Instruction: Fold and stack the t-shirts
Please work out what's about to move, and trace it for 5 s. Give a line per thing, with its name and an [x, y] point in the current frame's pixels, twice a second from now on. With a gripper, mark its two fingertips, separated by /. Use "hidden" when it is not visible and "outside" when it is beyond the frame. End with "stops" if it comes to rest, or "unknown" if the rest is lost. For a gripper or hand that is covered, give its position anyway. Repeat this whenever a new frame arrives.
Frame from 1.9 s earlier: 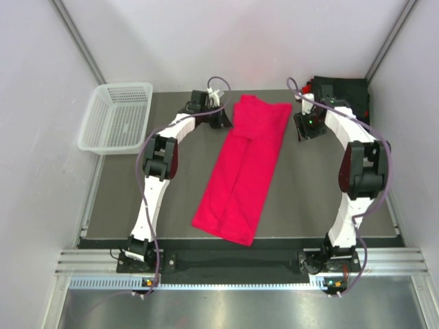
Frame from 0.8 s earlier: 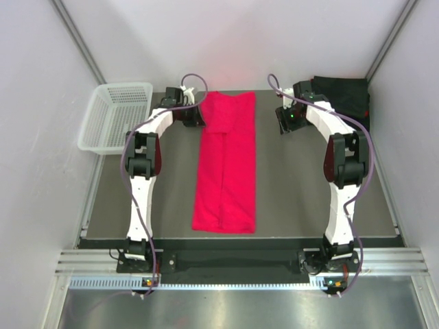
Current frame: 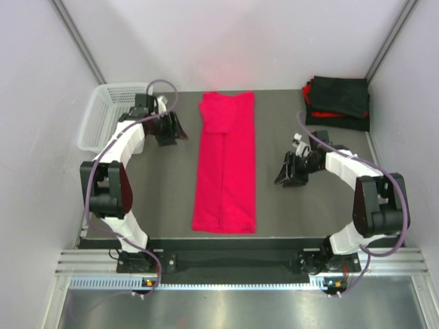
bright pink t-shirt: [225, 163] [225, 163] [225, 163] [225, 163] [225, 162] [227, 152] [228, 141] [227, 137] stops
robot's left gripper: [178, 143]/[188, 139] [180, 202]/[189, 196] [186, 219]/[194, 214] [190, 226]/[196, 223] [196, 225]/[196, 225] [200, 195]/[200, 195] [200, 164]/[200, 164] [202, 145]/[202, 145] [203, 141]/[203, 141] [191, 133]/[201, 131] [192, 161]/[200, 157]
robot's right gripper: [276, 182]/[283, 185] [262, 218]/[269, 220] [253, 227]/[259, 229] [249, 227]/[255, 229] [251, 227]/[251, 227] [257, 196]/[257, 196] [255, 159]/[255, 159] [253, 150]/[253, 150] [251, 145]/[251, 145] [260, 145]/[267, 148] [260, 164]/[267, 167]

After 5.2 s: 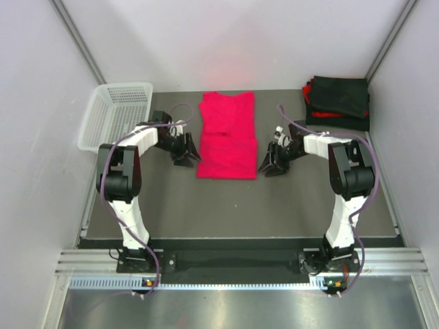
bright pink t-shirt: [227, 136] [227, 136] [227, 136] [228, 136] [228, 135] [230, 135] [230, 126] [229, 122] stops
robot's left gripper: [194, 165]/[202, 161] [195, 176]/[202, 170] [197, 177]/[204, 173] [204, 177]/[204, 177] [204, 174]/[204, 174] [204, 169]/[204, 169] [206, 138]/[206, 138] [206, 107]/[209, 107] [201, 101]/[208, 101] [212, 131]/[216, 129] [216, 136]/[220, 134]
robot's right gripper: [259, 172]/[265, 175] [251, 175]/[257, 178] [251, 176]/[256, 179] [253, 179]/[254, 180] [256, 176]/[256, 176] [262, 167]/[262, 167] [258, 130]/[258, 130] [246, 99]/[252, 100] [252, 99]/[261, 99] [253, 121]/[261, 124] [247, 122]/[254, 126]

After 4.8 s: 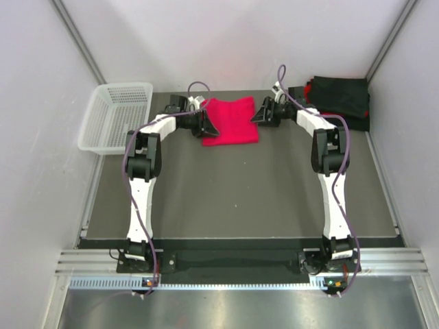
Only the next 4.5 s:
bright pink t-shirt: [229, 121] [229, 121] [229, 121] [230, 122] [250, 121] [276, 111] [297, 94] [324, 85] [337, 87] [340, 95]
robot's left gripper: [216, 136]/[220, 134] [217, 136]/[220, 134] [217, 137]/[220, 135] [216, 136]/[219, 135] [199, 124]/[202, 123] [202, 115]/[205, 114] [207, 115]/[209, 113] [216, 117]/[219, 116] [225, 120]/[227, 119] [222, 122]/[225, 122]
robot's right gripper: [250, 122]/[258, 125] [243, 123]/[249, 126] [241, 124]/[245, 126] [243, 126]/[243, 126] [267, 119]/[267, 119] [291, 104]/[291, 104] [303, 84]/[303, 83] [337, 68]/[337, 68] [358, 66]/[358, 66] [363, 82]/[379, 80]

